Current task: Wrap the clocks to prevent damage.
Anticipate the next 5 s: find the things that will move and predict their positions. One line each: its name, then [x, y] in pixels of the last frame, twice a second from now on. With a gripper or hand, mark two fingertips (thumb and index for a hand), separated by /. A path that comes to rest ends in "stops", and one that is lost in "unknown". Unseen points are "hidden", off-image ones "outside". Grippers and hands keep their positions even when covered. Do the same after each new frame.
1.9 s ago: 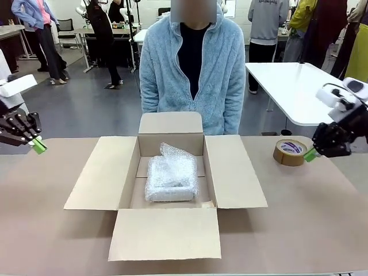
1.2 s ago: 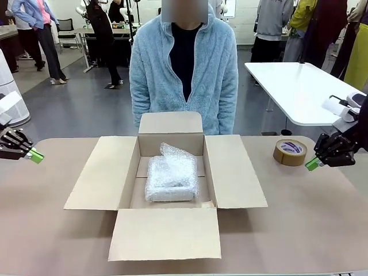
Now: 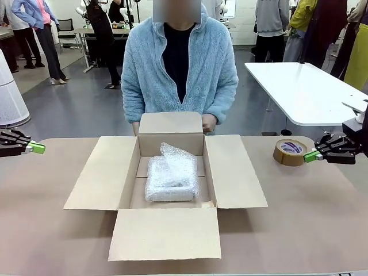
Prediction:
hand on the left: [143, 132]/[141, 139] [145, 126]/[145, 134] [149, 127]/[149, 135] [155, 133]/[152, 140] [145, 151]/[139, 163] [125, 205]/[113, 228] [128, 181]/[120, 209] [143, 158]/[133, 177] [160, 159]/[143, 177] [159, 165]/[144, 179] [157, 167]/[143, 179]
hand on the right: [201, 121]/[201, 129] [196, 118]/[196, 124] [186, 124]/[189, 132] [171, 137]/[180, 148] [171, 138]/[181, 151] [171, 139]/[182, 154] [171, 140]/[182, 155] [172, 140]/[182, 153] [184, 123]/[189, 131] [215, 133]/[217, 139] [218, 141]/[220, 148]

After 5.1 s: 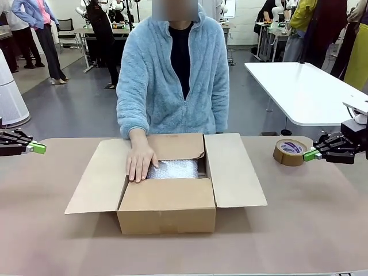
brown cardboard box: [167, 183] [167, 183] [167, 183] [167, 183] [167, 183] [167, 183] [167, 182] [167, 180] [161, 179] [155, 178] [151, 181]
robot's right gripper: [304, 158]/[304, 158] [295, 161]/[295, 161] [271, 174]/[271, 174] [268, 174]/[268, 174] [262, 178]/[262, 179] [250, 176]/[250, 177] [244, 171]/[245, 172] [241, 167]/[242, 167] [227, 161]/[227, 161] [217, 159]/[217, 159] [201, 161]/[201, 161]

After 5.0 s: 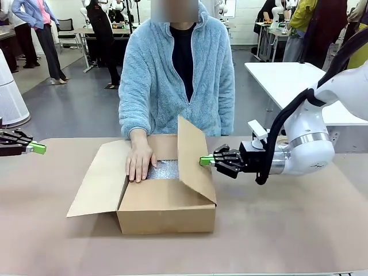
hand on the left: [156, 167]/[144, 179] [156, 167]/[145, 179] [150, 158]/[142, 168] [145, 149]/[140, 157] [139, 140]/[137, 146] outside outside [148, 141]/[147, 148] stops
robot's left gripper: [45, 151]/[45, 151] [45, 151]/[45, 151] [45, 151]/[45, 151] [45, 151]/[45, 151] [45, 151]/[45, 151] [45, 151]/[45, 151] [52, 156]/[52, 156] [72, 180]/[72, 180] [92, 185]/[92, 185] [104, 165]/[104, 165] [120, 165]/[120, 165]

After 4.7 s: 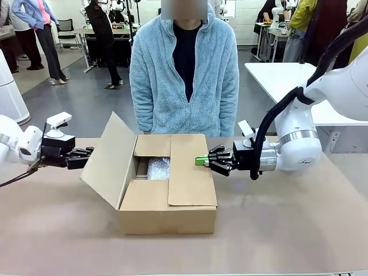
brown cardboard box: [154, 178] [159, 179] [164, 180] [167, 181] stops
brown packing tape roll: hidden hidden hidden hidden hidden [228, 121] [190, 106] [175, 108] [164, 146] [166, 153] [165, 143]
hand on the left: [151, 141]/[149, 147] [151, 140]/[149, 146] [151, 139]/[149, 145] [153, 138]/[151, 144] [160, 135]/[157, 141] [168, 133]/[163, 138] [183, 89]/[180, 93] [171, 94]/[174, 95] [160, 136]/[163, 144] [162, 167]/[163, 177] [161, 191]/[161, 202]
hand on the right: outside outside outside [223, 121]/[226, 126] [223, 116]/[228, 122] [223, 111]/[229, 117] [196, 95]/[197, 99] [181, 97]/[181, 100] [163, 125]/[172, 133] [163, 135]/[173, 145] [163, 125]/[172, 133]
robot's left gripper: [110, 162]/[110, 162] [125, 167]/[125, 167] [130, 161]/[131, 161] [136, 166]/[137, 166] [139, 169]/[139, 169] stops

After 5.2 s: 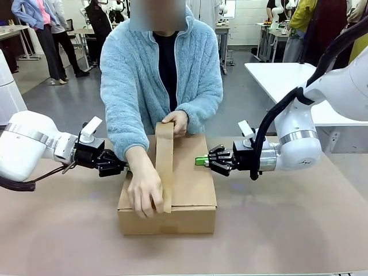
brown packing tape roll: [164, 139] [164, 139] [164, 140] [166, 135] [167, 125] [168, 120] [170, 126] [170, 134] [170, 136] [171, 137] [198, 131]
hand on the left: [161, 200]/[160, 212] [172, 200]/[165, 215] [184, 201]/[169, 218] [185, 204]/[170, 223] [185, 204]/[170, 224] [185, 203]/[170, 224] [185, 202]/[170, 223] [184, 201]/[171, 227] [189, 171]/[181, 190] [185, 138]/[187, 150] [181, 134]/[187, 141]
hand on the right: [163, 121]/[172, 129] [163, 123]/[172, 131] [164, 125]/[173, 134] [164, 118]/[174, 127] [165, 108]/[174, 116] [166, 105]/[175, 113] [168, 114]/[176, 120] [168, 123]/[176, 128] [168, 125]/[176, 130] [168, 125]/[175, 130] [194, 120]/[203, 126]

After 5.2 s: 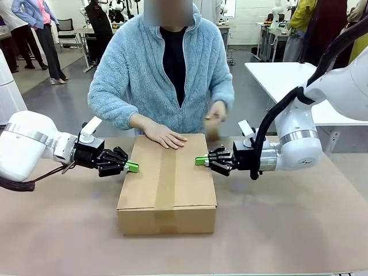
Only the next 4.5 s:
brown packing tape roll: [212, 128] hidden hidden hidden hidden [266, 154] stops
hand on the left: [180, 136]/[187, 140] [180, 136]/[187, 141] [174, 118]/[174, 127] [150, 132]/[148, 139] [138, 137]/[136, 143] [136, 138]/[134, 143] [137, 137]/[135, 143] [135, 134]/[133, 141] [133, 130]/[131, 140] [124, 136]/[121, 151]
hand on the right: [207, 117]/[216, 123] [247, 138]/[257, 143] [229, 120]/[235, 122] outside outside outside outside outside outside [208, 135]/[215, 156]
robot's left gripper: [139, 169]/[139, 169] [139, 169]/[139, 169] [139, 169]/[139, 169] [139, 169]/[139, 169] [136, 167]/[136, 167] [113, 145]/[113, 145] [78, 137]/[78, 137] [71, 137]/[71, 137] [71, 137]/[71, 137] [62, 136]/[73, 126]
robot's right gripper: [195, 161]/[195, 161] [195, 161]/[195, 161] [195, 161]/[195, 161] [195, 161]/[195, 161] [196, 156]/[196, 156] [205, 137]/[205, 137] [222, 143]/[222, 143] [224, 139]/[224, 140] [227, 140]/[227, 140] [243, 134]/[242, 137]

